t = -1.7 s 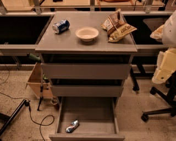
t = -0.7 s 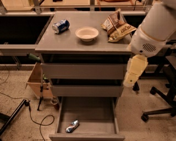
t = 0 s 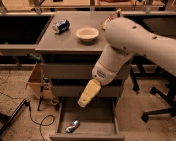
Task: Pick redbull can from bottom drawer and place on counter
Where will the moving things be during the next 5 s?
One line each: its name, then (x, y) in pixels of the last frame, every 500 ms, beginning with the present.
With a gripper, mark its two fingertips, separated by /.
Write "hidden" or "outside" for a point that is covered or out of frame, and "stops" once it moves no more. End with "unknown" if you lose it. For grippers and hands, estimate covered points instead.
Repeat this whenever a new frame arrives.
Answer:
robot gripper with yellow fingers: (81, 105)/(101, 81) (80, 105)/(102, 83) (78, 104)/(103, 86) (75, 102)/(103, 94) (70, 100)/(99, 103) (68, 97)/(97, 107) (67, 96)/(96, 106) (64, 94)/(91, 108) (64, 94)/(88, 111) (65, 93)/(87, 112) (64, 93)/(86, 111)

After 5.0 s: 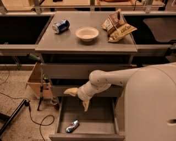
robot gripper with yellow fingers: (64, 93)/(86, 111) (64, 98)/(83, 116) (63, 102)/(81, 121) (63, 106)/(79, 124) (62, 108)/(78, 126) (63, 108)/(77, 127) (66, 110)/(78, 129) (68, 112)/(78, 131) (69, 114)/(77, 131) (70, 117)/(76, 132) (71, 118)/(75, 129)

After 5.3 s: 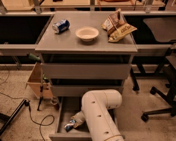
silver and blue Red Bull can: (70, 125) (73, 124) (78, 121) (85, 118) (93, 115) (101, 111) (109, 106) (113, 104) (117, 101) (119, 101) (117, 104)
robot gripper with yellow fingers: (71, 118)/(74, 127) (73, 117)/(76, 126) (79, 115)/(82, 124) (86, 112)/(90, 121) (94, 107)/(98, 118) (102, 103)/(106, 114) (109, 98)/(115, 109) (113, 95)/(120, 107) (117, 92)/(124, 105) (119, 92)/(127, 105) (117, 93)/(126, 107)

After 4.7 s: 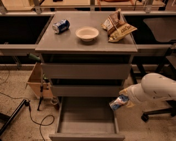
silver and blue Red Bull can: (119, 102) (115, 104) (109, 100) (100, 86) (86, 61) (81, 36) (72, 20) (60, 15) (53, 21) (52, 27) (50, 33)
robot gripper with yellow fingers: (119, 93)/(127, 107) (115, 94)/(125, 108) (109, 89)/(119, 103) (100, 76)/(109, 89) (86, 50)/(94, 63) (80, 22)/(91, 38) (71, 6)/(82, 22) (58, 2)/(69, 17) (51, 9)/(61, 23) (49, 16)/(59, 29) (48, 23)/(57, 34)

